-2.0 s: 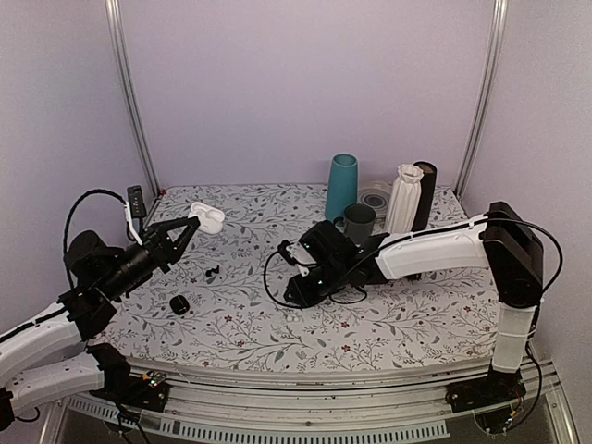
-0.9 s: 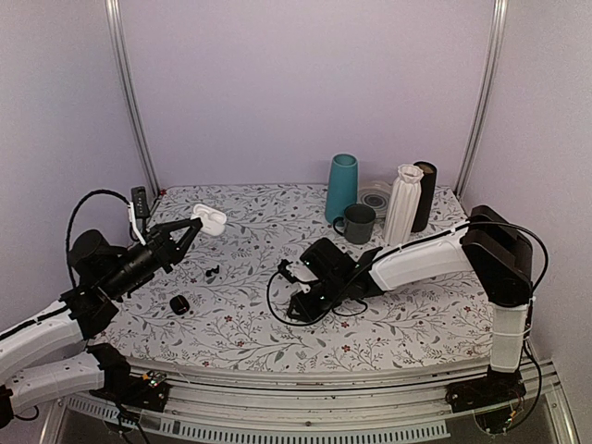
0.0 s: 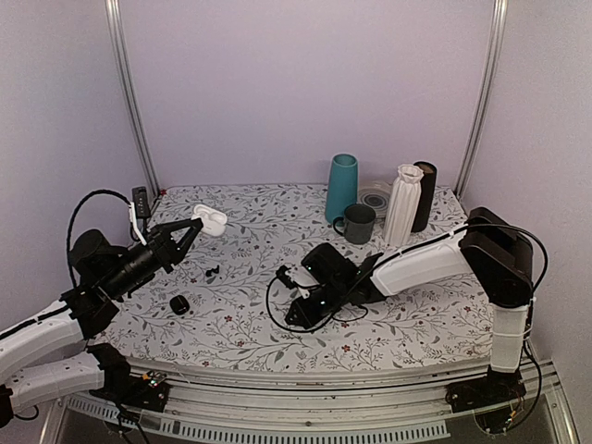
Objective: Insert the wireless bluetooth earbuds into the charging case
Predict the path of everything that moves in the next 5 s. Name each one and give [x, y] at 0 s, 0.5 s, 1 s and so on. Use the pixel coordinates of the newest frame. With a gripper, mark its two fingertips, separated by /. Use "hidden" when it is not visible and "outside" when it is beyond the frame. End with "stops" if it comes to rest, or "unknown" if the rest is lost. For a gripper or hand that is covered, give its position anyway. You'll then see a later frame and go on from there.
white charging case: [210, 220] [216, 223] [235, 233] [238, 238] [238, 238] [237, 236] [236, 233] [234, 228] [236, 232] [238, 237] [240, 239]
white earbud: hidden [292, 302] [290, 242] [264, 236] [248, 239] [245, 239] [242, 238] [240, 237] [242, 239] [243, 243] hidden
robot's left gripper: [197, 221]/[199, 222] [204, 223]/[206, 224] [222, 231]/[222, 234] [227, 238]/[225, 242] [228, 236]/[225, 240] [227, 234]/[225, 239] [224, 229]/[222, 234] [222, 225]/[221, 230] [222, 225]/[220, 230] [226, 234]/[223, 239] [230, 233]/[228, 238]
robot's right gripper: [289, 319]/[290, 319] [293, 299]/[294, 298] [297, 236]/[298, 235] [267, 224]/[268, 223] [249, 241]/[250, 240] [246, 244]/[247, 243] [242, 241]/[246, 236] [241, 242]/[249, 232] [250, 228]/[268, 209] [250, 243]/[263, 225] [247, 253]/[252, 234]

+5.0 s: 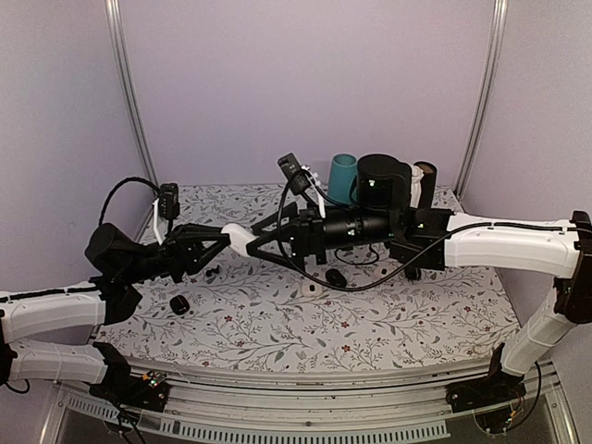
white charging case: [240, 240] [240, 234] [240, 230] [239, 226] [240, 225] [246, 219] [273, 231] [272, 250] [266, 266] [267, 273] [268, 276]
robot's left gripper: [230, 233]/[229, 237] [231, 229]/[230, 233] [230, 224]/[228, 227] [229, 222]/[227, 225] [229, 221]/[228, 224] [229, 221]/[228, 229] [214, 217]/[223, 228] [203, 229]/[221, 223] [196, 235]/[218, 227] [197, 249]/[221, 241] [195, 250]/[221, 241]
robot's right gripper: [247, 252]/[252, 233] [246, 241]/[263, 222] [247, 245]/[255, 237] [243, 242]/[248, 239] [244, 236]/[248, 233] [250, 231]/[253, 229] [279, 229]/[283, 230] [273, 252]/[278, 254] [269, 270]/[275, 272] [269, 278]/[275, 279] [269, 274]/[285, 276]

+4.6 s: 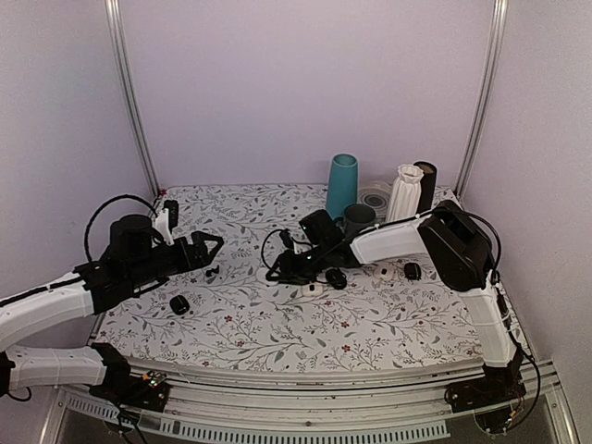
black charging case: [179, 304] [179, 304] [179, 304] hidden hidden [219, 258] [234, 240] [261, 242] [274, 247] [277, 243] [270, 221]
robot's left gripper: [197, 248]/[222, 241] [191, 255]/[217, 244] [169, 287]/[197, 269] [166, 316]/[194, 300] [172, 310]/[189, 301] [191, 289]/[206, 283] [230, 237]/[241, 234] [266, 233]/[266, 234] [275, 250]/[270, 250] [280, 256]/[275, 256] [266, 209]/[267, 204]
robot's right gripper: [267, 278]/[277, 280] [269, 268]/[287, 270] [273, 249]/[295, 247] [281, 235]/[304, 231] [284, 234]/[306, 228] [282, 239]/[302, 232] [297, 242]/[309, 225] [292, 253]/[294, 221] [285, 272]/[283, 227] [288, 269]/[288, 227] [273, 236]/[298, 206]

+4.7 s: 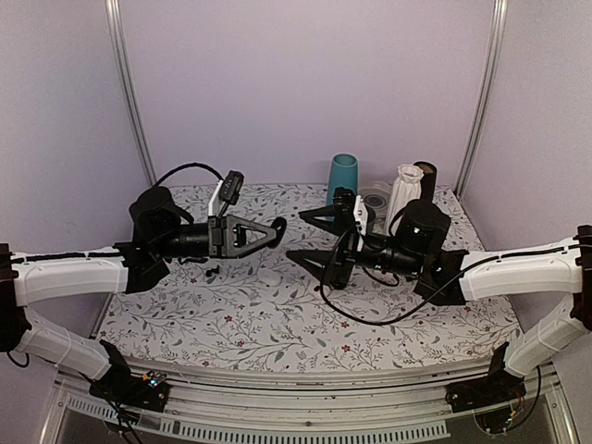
black charging case: [277, 232] [263, 210] [250, 188] [249, 187] [249, 186] [250, 188] [263, 199] [276, 210] [281, 242] stops
robot's left gripper: [278, 235]/[276, 234] [256, 198]/[257, 191] [252, 195]/[252, 185] [252, 193]/[251, 183] [252, 193]/[251, 183] [251, 192]/[250, 181] [234, 204]/[242, 188] [215, 186]/[235, 196] [245, 201]/[250, 234] [265, 221]/[265, 242] [272, 233]/[270, 248]
robot's right gripper: [287, 254]/[299, 217] [262, 220]/[294, 197] [248, 208]/[282, 189] [242, 201]/[272, 185] [241, 198]/[262, 187] [246, 196]/[255, 191] [259, 203]/[267, 197] [278, 219]/[282, 210] [288, 254]/[288, 246] stops

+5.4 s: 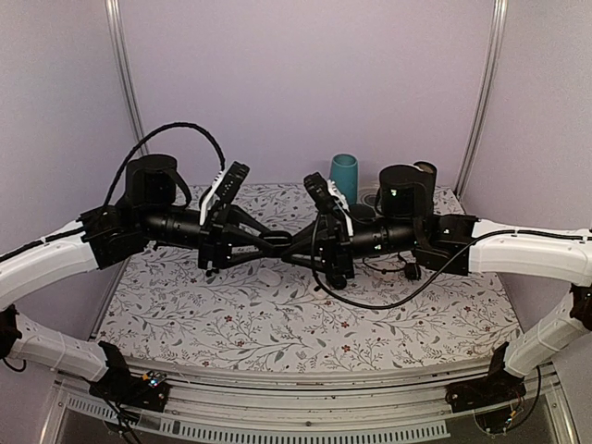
black charging case: [276, 244] [277, 240] [277, 231] [276, 226] [276, 227] [276, 232] [277, 237] [277, 236] [277, 235] [278, 233] [288, 223]
robot's left gripper: [275, 239]/[273, 251] [274, 237]/[274, 243] [271, 223]/[271, 229] [271, 222]/[271, 228] [272, 222]/[272, 228] [265, 206]/[270, 226] [266, 211]/[269, 235] [267, 213]/[274, 235] [258, 200]/[271, 218] [254, 196]/[268, 213] [226, 190]/[244, 199]
robot's right gripper: [283, 255]/[283, 248] [282, 253]/[283, 239] [279, 246]/[280, 232] [279, 239]/[279, 227] [278, 235]/[278, 229] [280, 245]/[280, 238] [281, 245]/[281, 239] [281, 246]/[281, 239] [281, 249]/[281, 243] [282, 246]/[283, 240] [289, 234]/[292, 229]

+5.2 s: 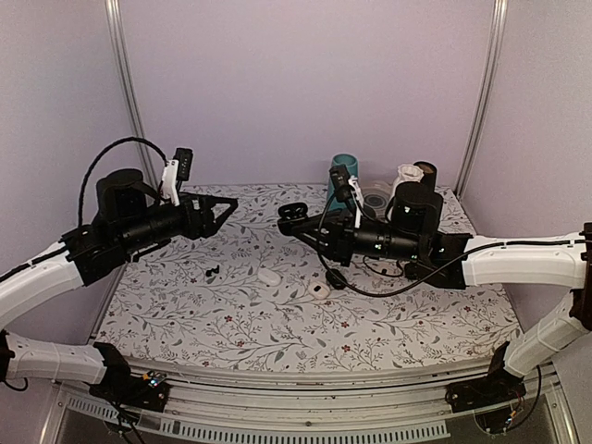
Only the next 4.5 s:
black charging case: [293, 219] [296, 221] [298, 223] [300, 222] [303, 221] [304, 221] [304, 221] [305, 227] stops
black earbud: [209, 273] [209, 273] [209, 273] hidden hidden hidden hidden hidden hidden [253, 306]
robot's left gripper: [216, 200]/[236, 203] [205, 241]/[217, 239] [202, 263]/[210, 261] [203, 273]/[210, 272] [203, 274]/[211, 273] [204, 269]/[208, 269] [208, 256]/[212, 256] [252, 294]/[255, 295] [249, 301]/[258, 307] [245, 296]/[253, 299]
robot's right gripper: [294, 230]/[297, 226] [298, 232]/[301, 228] [299, 233]/[302, 229] [301, 233]/[305, 229] [304, 233]/[308, 228] [306, 232]/[309, 227] [306, 232]/[309, 228] [306, 238]/[310, 234] stops

